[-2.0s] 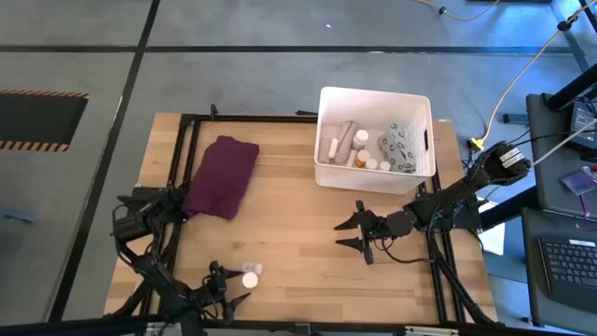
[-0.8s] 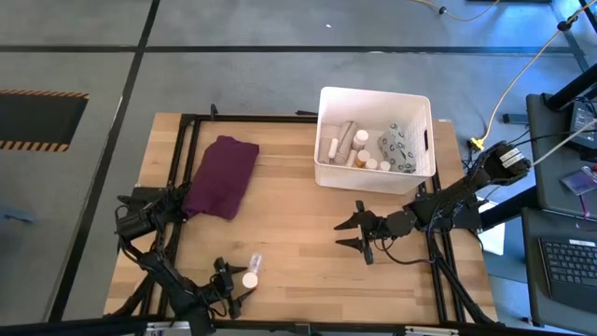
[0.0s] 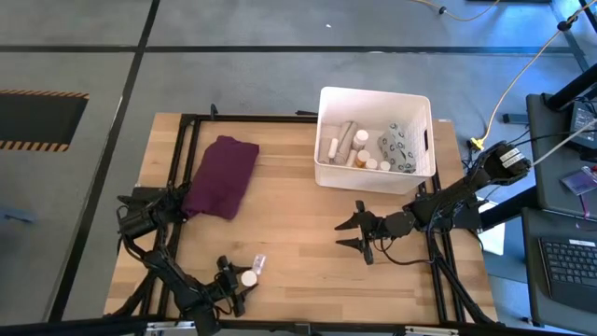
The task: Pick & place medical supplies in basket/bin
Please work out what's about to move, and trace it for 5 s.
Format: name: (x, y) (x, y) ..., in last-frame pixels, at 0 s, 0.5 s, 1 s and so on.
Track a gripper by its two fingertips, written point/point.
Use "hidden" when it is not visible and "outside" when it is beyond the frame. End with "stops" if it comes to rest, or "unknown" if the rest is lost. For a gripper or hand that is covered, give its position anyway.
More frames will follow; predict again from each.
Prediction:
amber pill bottle with white cap: (249, 278) (247, 278) (258, 275) (284, 265) (297, 255) (301, 247) (303, 241) (305, 239) (305, 239) (306, 239) (322, 219)
small clear bottle: (258, 264) (259, 265) (258, 266) (255, 269) (254, 275) (253, 282) (253, 287) stops
robot's left gripper: (252, 270)/(258, 285) (253, 273)/(257, 283) (257, 271)/(261, 282) (294, 270)/(291, 282) (302, 261)/(296, 272) (308, 248)/(303, 259) (311, 243)/(305, 254) (316, 236)/(311, 248) (316, 236)/(311, 248) (316, 235)/(310, 249) (303, 227)/(299, 243)
robot's right gripper: (336, 242)/(334, 230) (336, 242)/(334, 230) (329, 247)/(326, 234) (326, 264)/(318, 250) (323, 263)/(315, 249) (322, 264)/(310, 237) (308, 253)/(301, 225) (308, 254)/(301, 229) (307, 249)/(302, 233) (307, 249)/(303, 234) (317, 235)/(315, 219)

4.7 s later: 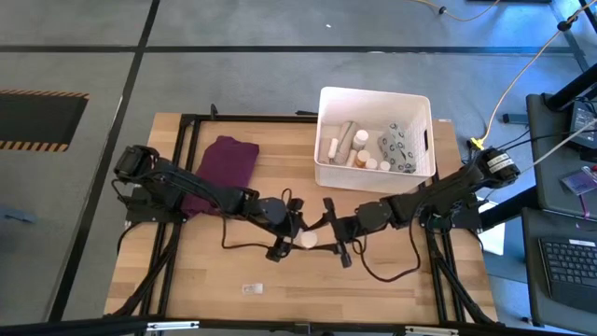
amber pill bottle with white cap: (307, 240) (336, 199) (375, 147) (371, 138) (366, 129) (364, 133) (362, 135) (358, 130) (363, 124) (365, 128) (365, 133)
robot's left gripper: (312, 233)/(306, 249) (301, 227)/(296, 243) (298, 213)/(294, 228) (293, 213)/(291, 229) (291, 214)/(289, 229) (290, 209)/(289, 223) (290, 209)/(288, 223) (290, 207)/(288, 222) (286, 203)/(284, 217) (282, 175)/(282, 188) (285, 173)/(284, 185)
robot's right gripper: (308, 249)/(304, 234) (334, 203)/(335, 187) (371, 148)/(378, 135) (372, 130)/(382, 120) (357, 124)/(365, 115) (360, 135)/(367, 128) (357, 135)/(365, 128) (352, 132)/(359, 125) (358, 124)/(367, 119) (360, 124)/(369, 119) (361, 130)/(369, 126)

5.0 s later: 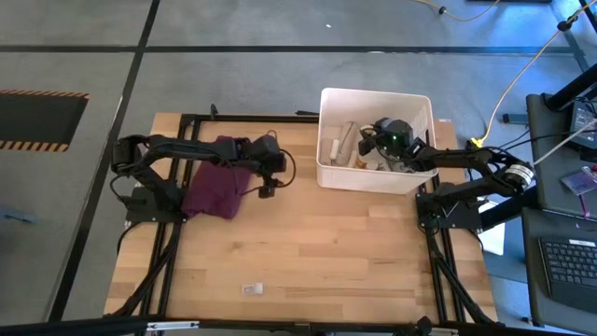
small clear bottle: (253, 288) (253, 288) (253, 288) (253, 288) (253, 288) (253, 288) (253, 288) (256, 287) (260, 285) (265, 282) (267, 281)
robot's left gripper: (285, 173)/(284, 185) (287, 171)/(286, 182) (287, 169)/(286, 181) (281, 193)/(278, 207) (265, 222)/(263, 236) (248, 252)/(247, 264) (233, 287)/(233, 288) (246, 288)/(246, 289) (257, 281)/(257, 281) (260, 279)/(260, 279) (255, 288)/(255, 288)
robot's right gripper: (361, 130)/(369, 126) (360, 131)/(370, 126) (358, 121)/(371, 113) (348, 132)/(356, 116) (328, 206)/(326, 185) (307, 247)/(304, 226) (288, 275)/(283, 254) (281, 284)/(279, 264) stops

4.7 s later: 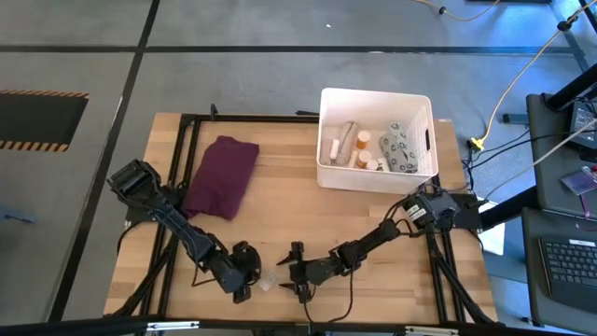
small clear bottle: (267, 281) (267, 282) (267, 282) (269, 280) (273, 274) (275, 271) (282, 267) (306, 220) (344, 161) (360, 145) hidden
robot's left gripper: (260, 279)/(260, 279) (258, 296)/(258, 296) (258, 286)/(258, 286) (267, 288)/(267, 289) (272, 280)/(272, 280) (272, 283)/(273, 283) (271, 288)/(271, 288) (273, 248)/(273, 248) (274, 213)/(274, 214) (275, 199)/(275, 200) (271, 194)/(271, 194)
robot's right gripper: (279, 284)/(277, 265) (278, 283)/(276, 264) (279, 284)/(276, 264) (279, 284)/(276, 265) (279, 286)/(278, 267) (278, 282)/(278, 266) (280, 278)/(280, 269) (300, 240)/(299, 230) (360, 153)/(366, 146) (370, 151)/(371, 143) (370, 149)/(368, 141)

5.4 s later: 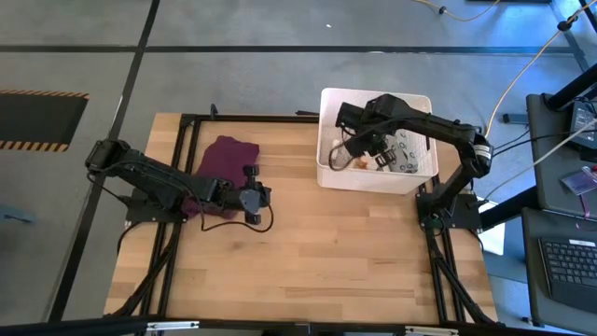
robot's left gripper: (271, 190)/(271, 190) (270, 179)/(270, 179) (269, 175)/(270, 176) (270, 175)/(270, 176) (269, 175)/(270, 176) (271, 162)/(271, 163) (252, 145)/(252, 145) (236, 147)/(237, 147) stops
robot's right gripper: (371, 149)/(366, 141) (367, 152)/(360, 147) (365, 163)/(359, 158) (368, 167)/(362, 162) (368, 167)/(359, 157) (354, 160)/(352, 146) (363, 168)/(363, 153) (371, 222)/(363, 207) (390, 254)/(376, 240) (379, 238)/(371, 222) (370, 221)/(367, 204)

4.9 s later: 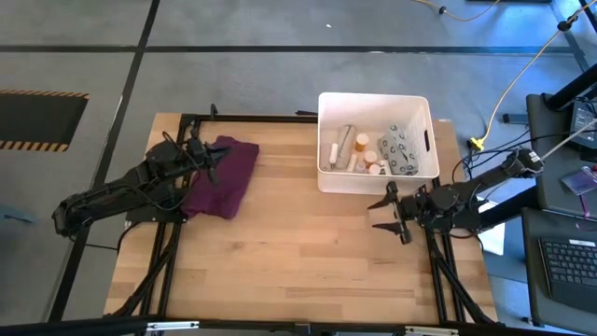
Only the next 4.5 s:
robot's right gripper: (372, 226)/(367, 209) (372, 207)/(371, 191) (377, 209)/(374, 192) stops

